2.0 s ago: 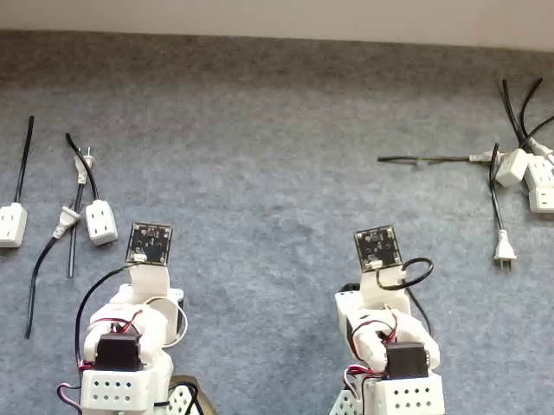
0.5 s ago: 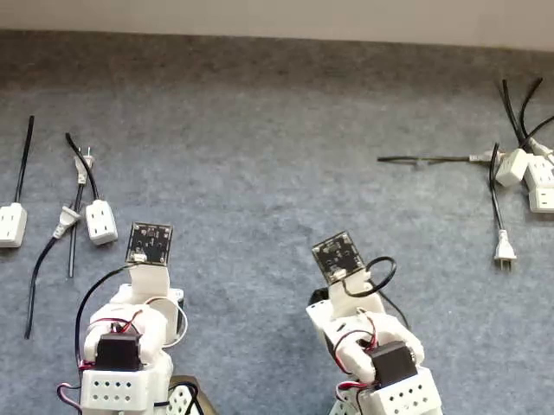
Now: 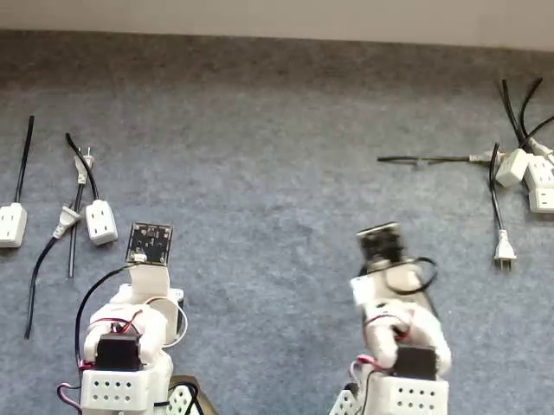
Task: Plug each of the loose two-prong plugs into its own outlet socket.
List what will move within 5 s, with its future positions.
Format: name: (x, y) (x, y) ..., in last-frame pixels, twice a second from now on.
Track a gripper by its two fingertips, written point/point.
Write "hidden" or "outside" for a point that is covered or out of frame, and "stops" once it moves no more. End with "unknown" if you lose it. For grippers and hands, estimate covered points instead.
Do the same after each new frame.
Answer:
white outlet socket with black cord: (546, 200) (546, 200) (546, 200) hidden hidden hidden hidden (379, 153) (347, 198) hidden (336, 228)
right gripper: (381, 282)/(388, 281) (506, 268)/(525, 276) outside (540, 190)/(552, 215) (542, 189)/(551, 213) (545, 197)/(552, 219) (516, 164)/(528, 185) (417, 146)/(430, 166) (344, 184)/(358, 205) (317, 219)/(331, 240) (322, 217)/(339, 242)

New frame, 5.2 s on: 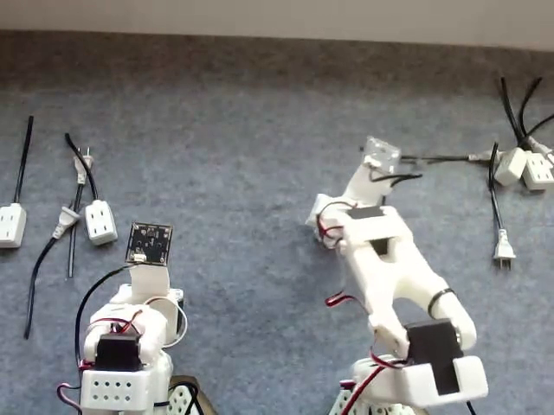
white two-prong plug with black cord: (65, 222) (65, 222) (65, 222) hidden hidden hidden hidden (108, 230) (174, 249) (174, 259) (175, 259)
white outlet socket with black cord: (101, 221) (101, 221) (101, 221) (101, 221) (102, 221) (104, 221) (109, 217) (113, 215) hidden hidden hidden
left gripper: (156, 292)/(163, 292) (137, 271)/(148, 271) (109, 244)/(130, 241) (65, 210)/(105, 203) (57, 210)/(93, 217) (59, 216)/(87, 234) (71, 217)/(87, 230) (101, 225)/(107, 239) (168, 243)/(174, 255) stops
right gripper: (326, 214)/(346, 242) (359, 234)/(376, 257) (377, 250)/(392, 268) (374, 258)/(388, 273) stops

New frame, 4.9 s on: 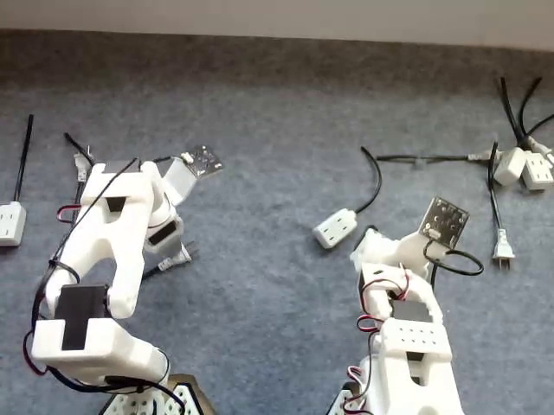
white two-prong plug with black cord: (175, 259) (176, 261) hidden (182, 252) (182, 252) (182, 252) (181, 250) (181, 247) (180, 245) (180, 245) (172, 238)
left gripper: (168, 243)/(174, 256) (174, 253)/(180, 266) (181, 255)/(187, 268) (184, 248)/(191, 264) (183, 234)/(192, 254) (178, 239)/(185, 255) (177, 240)/(183, 256) (177, 238)/(184, 256) (177, 236)/(185, 256) (177, 237)/(184, 255) (164, 233)/(170, 247)

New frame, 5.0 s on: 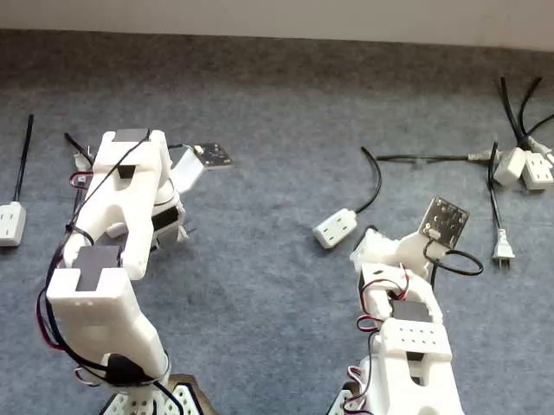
left gripper: (164, 233)/(170, 247) (160, 232)/(167, 259) (175, 230)/(182, 260) (179, 219)/(186, 247) (180, 228)/(186, 255) (174, 217)/(180, 246) (177, 229)/(183, 257) (175, 218)/(181, 246) (176, 218)/(184, 245) (178, 230)/(183, 253) (183, 233)/(186, 249)

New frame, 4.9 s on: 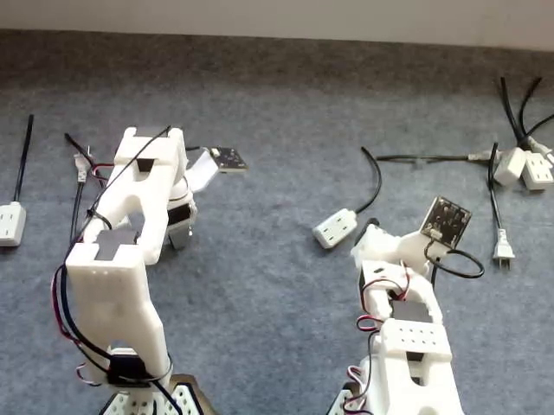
white two-prong plug with black cord: (177, 236) hidden hidden hidden hidden hidden hidden (248, 256) (249, 256) (249, 256) hidden
left gripper: (177, 232)/(180, 247) (209, 239)/(211, 255) (242, 247)/(242, 262) (274, 255)/(274, 270) (267, 257)/(266, 272) (267, 257)/(266, 272) (265, 255)/(261, 279) (249, 247)/(246, 271) (247, 250)/(243, 265) (252, 237)/(249, 251) (272, 183)/(273, 195)

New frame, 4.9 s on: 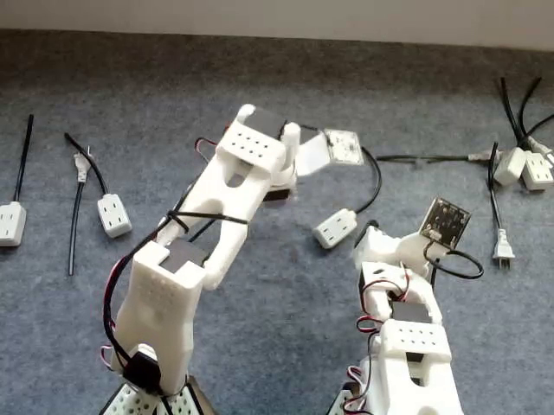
white two-prong plug with black cord: hidden hidden hidden (280, 154) (266, 173) (263, 181) (271, 187) (277, 187) (284, 188) (290, 188) (289, 188)
left gripper: (272, 186)/(272, 199) (272, 171)/(275, 182) (272, 157)/(279, 165) (267, 157)/(277, 163) (256, 175)/(268, 181) (254, 183)/(268, 189) (263, 190)/(276, 196) (268, 193)/(280, 199) (273, 196)/(285, 202) (278, 198)/(288, 204) (278, 198)/(288, 204)
right gripper: (370, 252)/(384, 267) (372, 250)/(386, 266) (374, 248)/(388, 264) (372, 244)/(387, 259) (363, 231)/(381, 243) (349, 226)/(369, 233) (312, 232)/(334, 232) (314, 227)/(338, 228) (315, 222)/(342, 225) (318, 217)/(347, 221) (324, 211)/(356, 216)

